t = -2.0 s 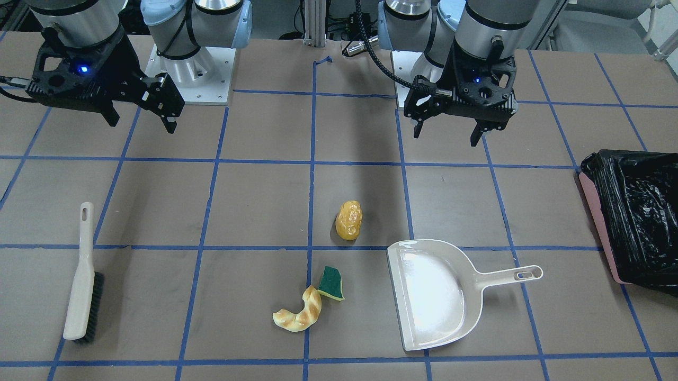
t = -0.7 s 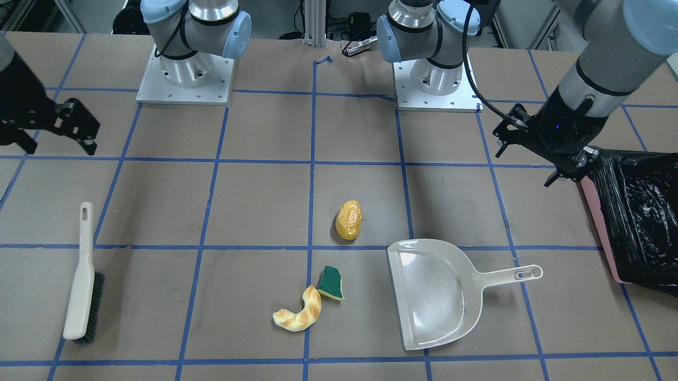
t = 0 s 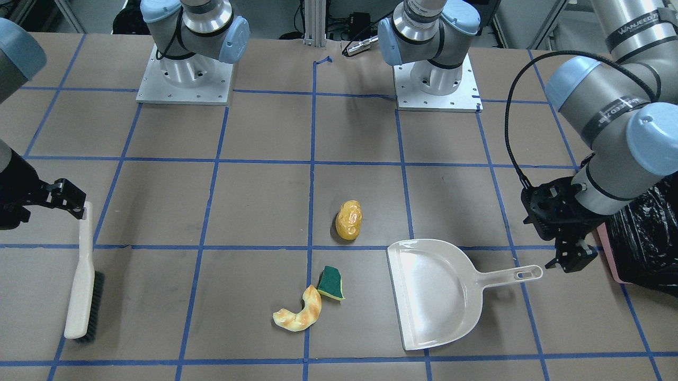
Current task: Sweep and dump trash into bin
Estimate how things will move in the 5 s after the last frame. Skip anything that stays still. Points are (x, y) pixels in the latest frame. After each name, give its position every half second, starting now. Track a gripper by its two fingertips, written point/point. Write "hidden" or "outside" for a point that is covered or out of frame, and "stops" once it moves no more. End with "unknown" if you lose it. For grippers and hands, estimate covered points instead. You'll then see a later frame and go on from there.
white hand brush: (83, 282) (83, 282) (83, 282) (84, 281) (83, 279) (86, 275) (124, 274) (200, 273) (238, 286) (276, 298) (316, 303)
white dustpan: (442, 291) (442, 291) (442, 291) (442, 291) (441, 291) (440, 290) (439, 289) (433, 286) stops
curved croissant: (301, 313) (301, 313) (301, 313) (301, 313) (301, 313) (301, 313) (301, 313) (301, 313) (311, 311) (321, 309) (342, 304)
green and yellow sponge: (331, 284) (331, 284) (331, 284) (331, 284) (331, 284) (331, 284) (331, 284) (331, 284) (338, 280) (345, 276) (351, 270)
robot's left gripper: (546, 263)/(525, 223) (548, 297)/(535, 257) (542, 300)/(528, 260) (529, 294)/(515, 255) (514, 289)/(505, 263) (510, 283)/(505, 269) (509, 282)/(504, 268) (504, 281)/(499, 267) (501, 280)/(497, 266) stops
robot's right gripper: (79, 215)/(29, 218) (97, 228)/(50, 234) (107, 232)/(64, 239) (104, 234)/(75, 238) (95, 234)/(83, 236) (94, 228)/(81, 229) (142, 226)/(130, 226) (213, 227)/(201, 227) (253, 238)/(241, 237) (288, 248)/(277, 248) (331, 247)/(321, 245)

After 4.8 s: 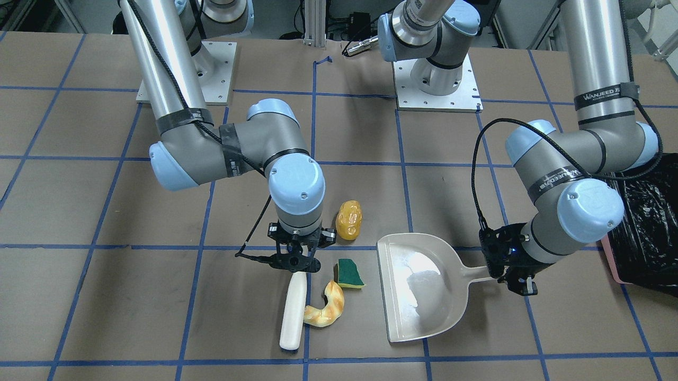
white hand brush: (296, 305) (336, 300) (376, 296) (382, 280) (351, 251) (335, 237) (330, 234) (332, 233) (339, 233) (347, 233) (369, 229)
white dustpan: (429, 284) (429, 284) (428, 284) (428, 283) (428, 283) (428, 282) (427, 282) (425, 273) (422, 257) (419, 242) (417, 237)
curved croissant: (326, 308) (357, 299) (389, 290) (405, 285) (405, 284) (404, 283) (404, 283) (402, 273) (400, 257) (399, 242) (408, 236)
green and yellow sponge: (349, 274) (353, 266) (358, 257) (360, 253) (360, 253) (360, 253) (360, 253) (360, 252) (360, 251) (361, 250) (384, 248)
yellow potato: (349, 220) (349, 220) (349, 220) (349, 220) (349, 220) (351, 220) (355, 220) (359, 219) (362, 218) (365, 216) (356, 209)
robot's left gripper: (499, 280)/(495, 266) (497, 280)/(493, 266) (497, 280)/(493, 266) (497, 280)/(493, 265) (497, 279)/(493, 265) (497, 279)/(493, 264) (496, 278)/(492, 264) (496, 278)/(492, 264) (496, 270)/(492, 256) (485, 241)/(482, 227) (478, 229)/(475, 216)
robot's right gripper: (308, 247)/(297, 246) (358, 247)/(348, 244) (400, 244)/(389, 241) (410, 224)/(398, 221) (376, 200)/(365, 197) (356, 177)/(346, 173) (358, 187)/(349, 182) (353, 174)/(343, 169) (356, 167)/(346, 163) (367, 187)/(358, 184) (393, 199)/(384, 196)

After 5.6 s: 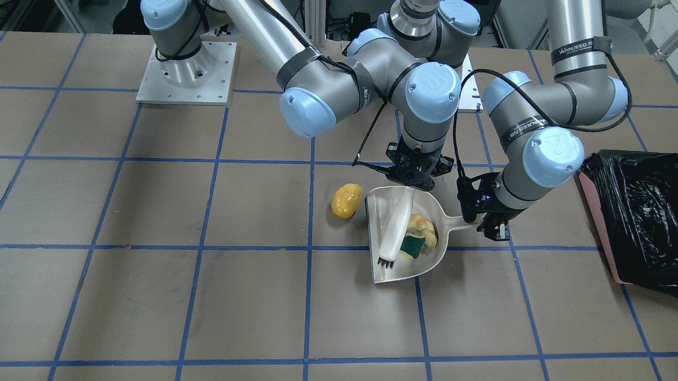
white hand brush: (395, 225) (369, 211) (344, 198) (337, 195) (334, 193) (370, 211) (378, 222) (346, 225) (313, 228) (222, 248) (94, 278)
white dustpan: (414, 231) (414, 231) (414, 231) (414, 229) (413, 228) (413, 228) (425, 227) (455, 224) (485, 222) (550, 214) (637, 201)
curved croissant: (418, 229) (418, 228) (417, 227) (417, 226) (417, 224) (419, 224) (431, 223) (460, 221) (488, 219) (554, 210) (644, 196)
green and yellow sponge: (410, 246) (407, 244) (404, 243) (404, 242) (404, 241) (405, 244) (419, 247) (450, 248) (481, 248) hidden hidden
yellow potato: (346, 201) (349, 202) (352, 203) (351, 203) (354, 204) (397, 218) (434, 224) (463, 222) (491, 219) (556, 212) (645, 202)
robot's left gripper: (478, 229)/(476, 216) (479, 229)/(476, 216) (479, 229)/(476, 216) (479, 228)/(476, 215) (478, 225)/(476, 212) (478, 224)/(476, 211) (479, 225)/(476, 211) (483, 225)/(480, 212) (526, 223)/(522, 209) (634, 201)/(627, 187) outside
robot's right gripper: (420, 177)/(410, 174) (407, 162)/(397, 158) (373, 150)/(363, 145) (348, 139)/(339, 135) (356, 154)/(347, 151) (396, 176)/(386, 173) (409, 170)/(399, 168) (393, 155)/(383, 151) (352, 159)/(341, 156) (240, 199)/(226, 197) (102, 232)/(89, 231)

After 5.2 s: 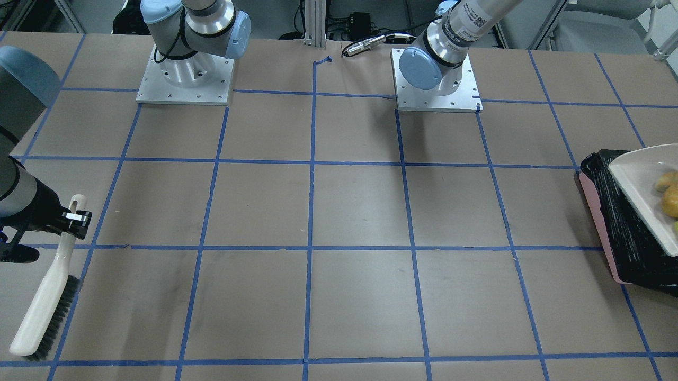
white hand brush: (50, 289) (60, 292) (70, 294) (78, 293) (85, 291) stops
white dustpan: (667, 197) hidden hidden hidden hidden hidden hidden (677, 191) (620, 218) (563, 244) (507, 269)
curved croissant: (675, 192) (670, 182) (665, 174) hidden hidden hidden hidden hidden hidden hidden hidden
yellow potato: (676, 199) (653, 198) (630, 198) stops
robot's left gripper: outside outside outside outside outside outside outside outside outside (633, 251)/(626, 235) (525, 279)/(519, 264)
robot's right gripper: (86, 234)/(72, 233) (88, 235)/(76, 235) (93, 245)/(81, 245) (95, 249)/(83, 249) (101, 249)/(74, 248) (91, 242)/(52, 241) (60, 218)/(5, 211) (112, 205)/(54, 199) (140, 187)/(83, 183) (161, 158)/(106, 158) (174, 152)/(121, 153)

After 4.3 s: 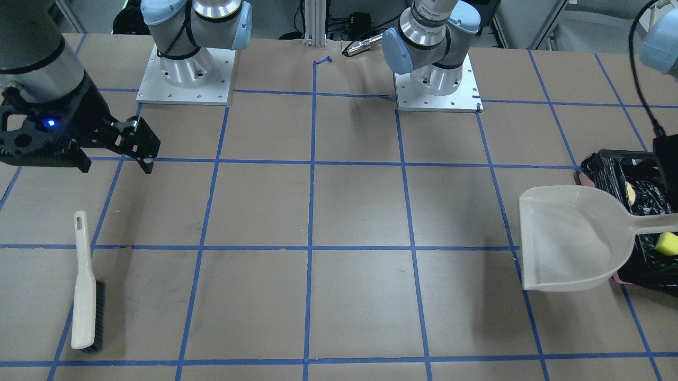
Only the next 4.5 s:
white dustpan: (582, 236) (526, 261) (469, 286) (425, 306) stops
robot's left gripper: outside/(676, 222) (550, 272)/(544, 256) (500, 294)/(496, 279) (496, 301)/(492, 285) (496, 299)/(482, 258) (458, 232)/(425, 194) (463, 145)/(413, 124) (479, 107)/(424, 100) (480, 105)/(425, 99) (475, 113)/(421, 107)
robot's right gripper: (151, 170)/(94, 169) (172, 150)/(119, 151) (174, 152)/(122, 153) (170, 147)/(116, 147) (192, 143)/(138, 140) (199, 132)/(145, 130) (199, 121)/(146, 119) stops

